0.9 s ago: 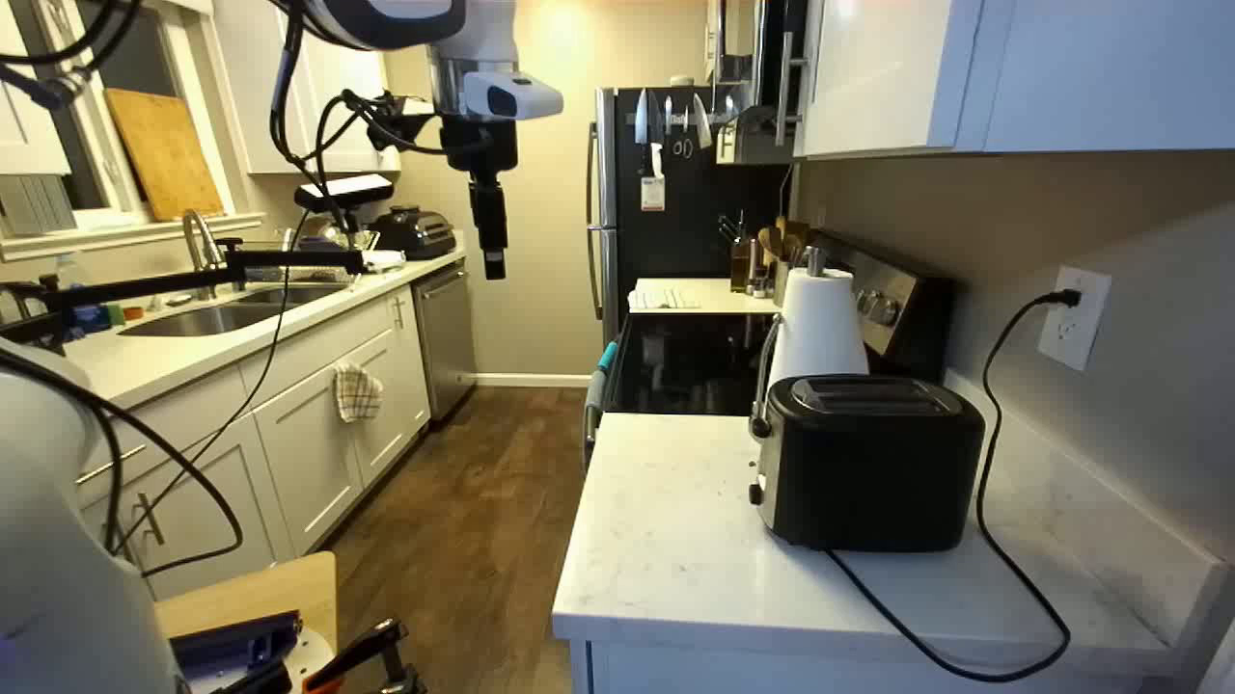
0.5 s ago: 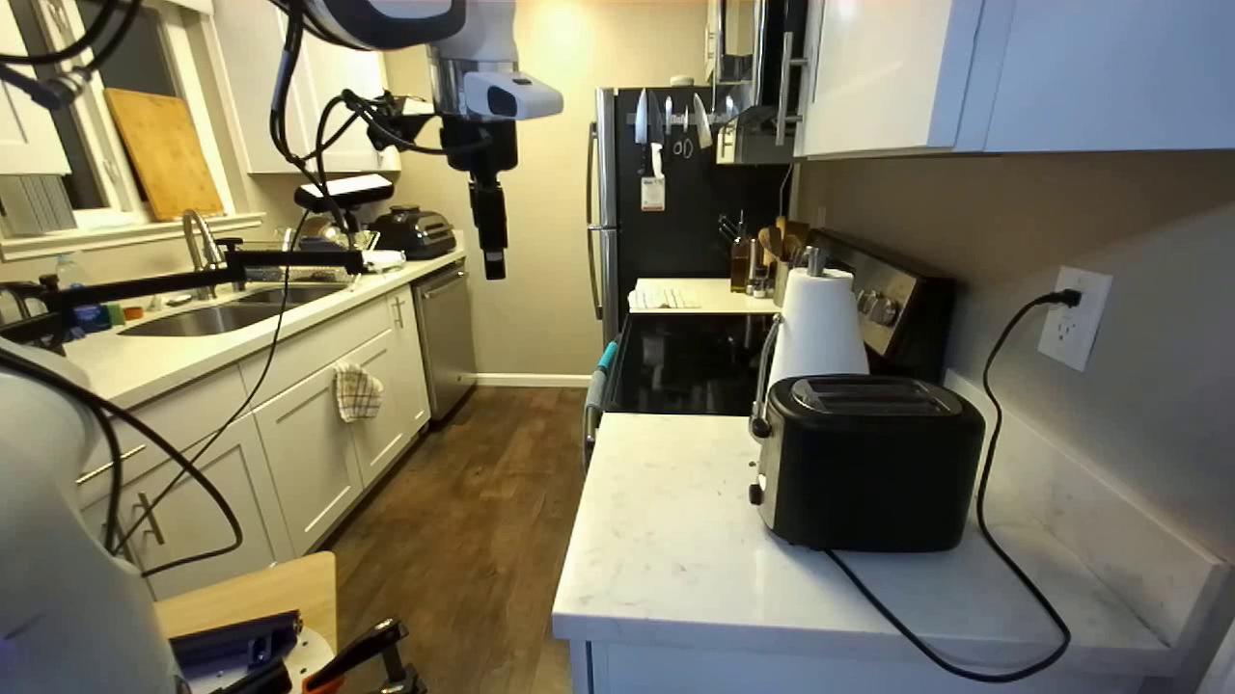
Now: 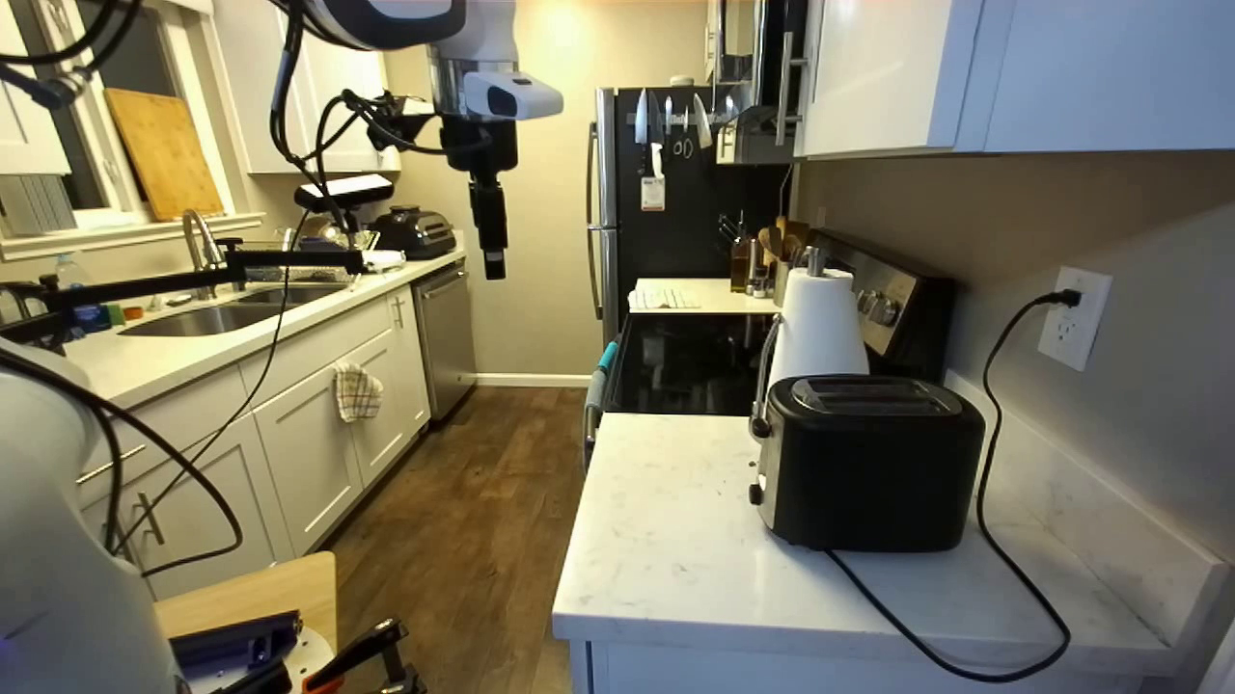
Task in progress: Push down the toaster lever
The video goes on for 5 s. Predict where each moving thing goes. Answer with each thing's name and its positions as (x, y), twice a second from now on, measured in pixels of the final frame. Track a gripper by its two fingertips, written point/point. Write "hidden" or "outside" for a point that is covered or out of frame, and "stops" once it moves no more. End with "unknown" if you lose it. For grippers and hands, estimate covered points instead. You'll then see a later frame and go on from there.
gripper: (496, 278)/(491, 251) (499, 278)/(494, 252) (516, 283)/(508, 259) (545, 293)/(541, 283) (596, 313)/(596, 313) (646, 332)/(646, 331) (694, 354)/(693, 354) (706, 378)/(706, 378) (729, 400)/(729, 400) (736, 400)/(736, 400) (732, 411)/(732, 411)

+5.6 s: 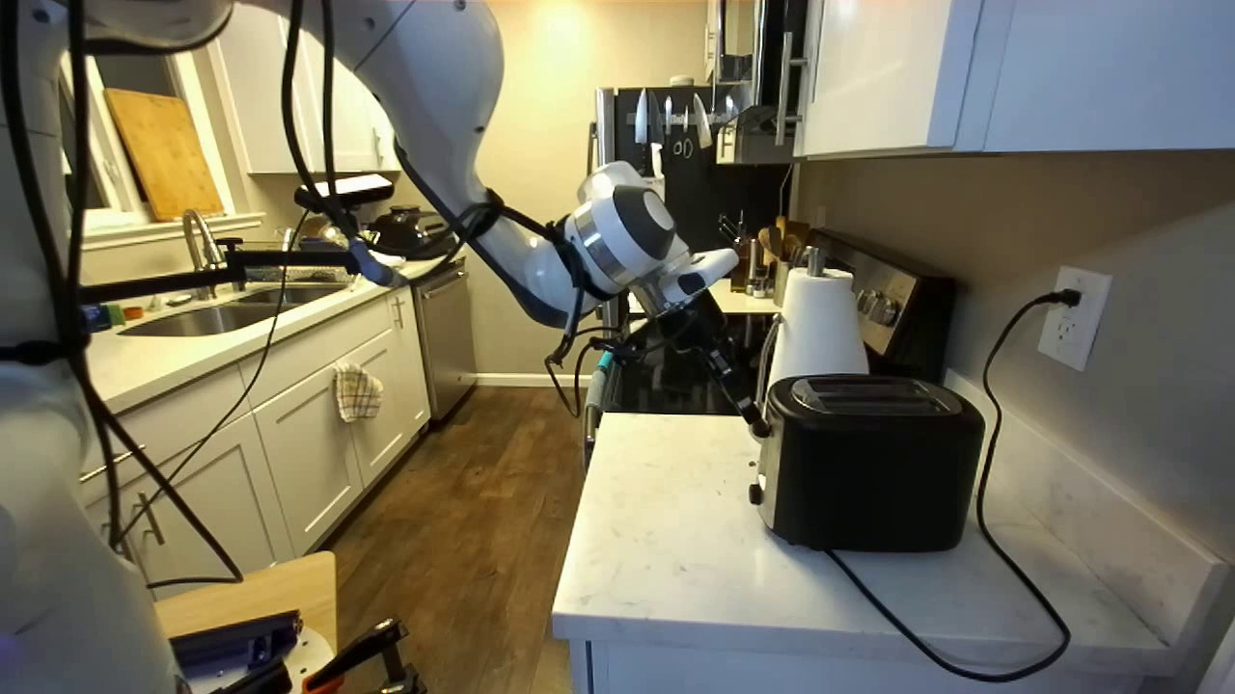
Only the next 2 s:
black toaster lever: (760, 428) (760, 432) (760, 440) (758, 455) (756, 470)
gripper: (755, 419)/(755, 419) (756, 426)/(756, 426) (754, 429)/(754, 429) (752, 447)/(752, 447) (739, 476)/(739, 476)

